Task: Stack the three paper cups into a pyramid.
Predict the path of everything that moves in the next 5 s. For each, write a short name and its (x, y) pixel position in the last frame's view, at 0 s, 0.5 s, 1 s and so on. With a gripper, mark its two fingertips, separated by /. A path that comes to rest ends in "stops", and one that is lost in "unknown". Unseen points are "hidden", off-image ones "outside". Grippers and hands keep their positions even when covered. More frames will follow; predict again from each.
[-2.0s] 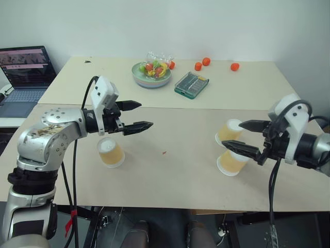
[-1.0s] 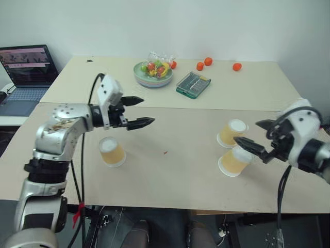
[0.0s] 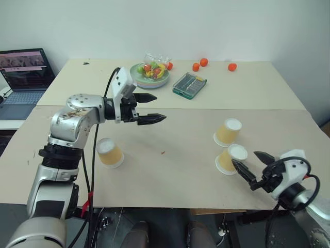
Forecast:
yellow paper cup: (231, 159) (231, 159) (212, 156) (180, 151) (161, 152) stops
left gripper: (157, 98)/(167, 117) (155, 94)/(164, 113) (152, 94)/(161, 114) (147, 95)/(157, 116) (145, 99)/(156, 120) (147, 101)/(157, 121) (148, 100)/(158, 120) (153, 103)/(161, 124) (160, 103)/(168, 125) (157, 101)/(166, 122) (156, 103)/(164, 125)
right gripper: (254, 152)/(232, 159) (243, 148)/(224, 154) (219, 142)/(204, 151) (183, 135)/(172, 149) (163, 137)/(152, 150) (163, 135)/(148, 150) (167, 129)/(152, 144) (237, 133)/(220, 147) (247, 138)/(229, 149) (238, 126)/(222, 136) (229, 117)/(215, 127)

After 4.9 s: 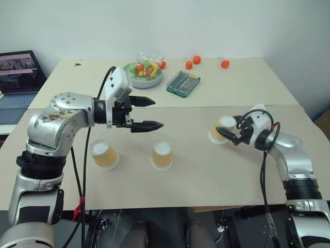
yellow paper cup: (222, 130) (223, 129) (209, 140) (195, 150) (184, 156) (184, 157) (185, 157) (184, 157) (186, 157) stops
left gripper: (156, 103)/(164, 125) (155, 103)/(163, 125) (155, 104)/(163, 126) (156, 105)/(164, 127) (156, 105)/(164, 127) (156, 105)/(164, 127) (159, 106)/(167, 127) (113, 108)/(125, 125) (85, 120)/(101, 133) (85, 131)/(104, 143) (95, 130)/(114, 141)
right gripper: (229, 117)/(216, 128) (227, 116)/(215, 126) (211, 126)/(201, 138) (196, 135)/(187, 149) (185, 140)/(175, 155) (185, 140)/(174, 157) (190, 129)/(178, 148) (199, 123)/(189, 142) (201, 120)/(193, 139) stops

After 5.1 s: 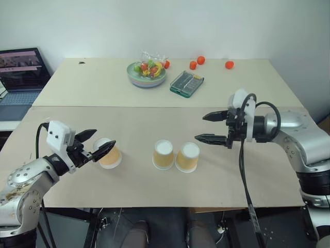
yellow paper cup: (108, 153) (109, 148) (110, 142) (136, 97) (168, 119) (187, 121) (183, 131) (179, 137) stops
left gripper: (97, 130)/(116, 141) (100, 129)/(117, 139) (103, 126)/(119, 136) (129, 78)/(145, 91) (168, 101)/(178, 119) (191, 104)/(199, 123) (189, 114)/(194, 134) (186, 120)/(190, 141) (186, 121)/(192, 143) (194, 109)/(202, 129) (168, 119)/(175, 139)
right gripper: (202, 118)/(194, 137) (207, 122)/(199, 141) (213, 127)/(205, 147) (223, 140)/(217, 162) (232, 146)/(223, 166) (229, 148)/(218, 169) (228, 147)/(216, 167) (228, 142)/(216, 162) (230, 141)/(218, 160) (232, 140)/(220, 159) (241, 140)/(228, 159)

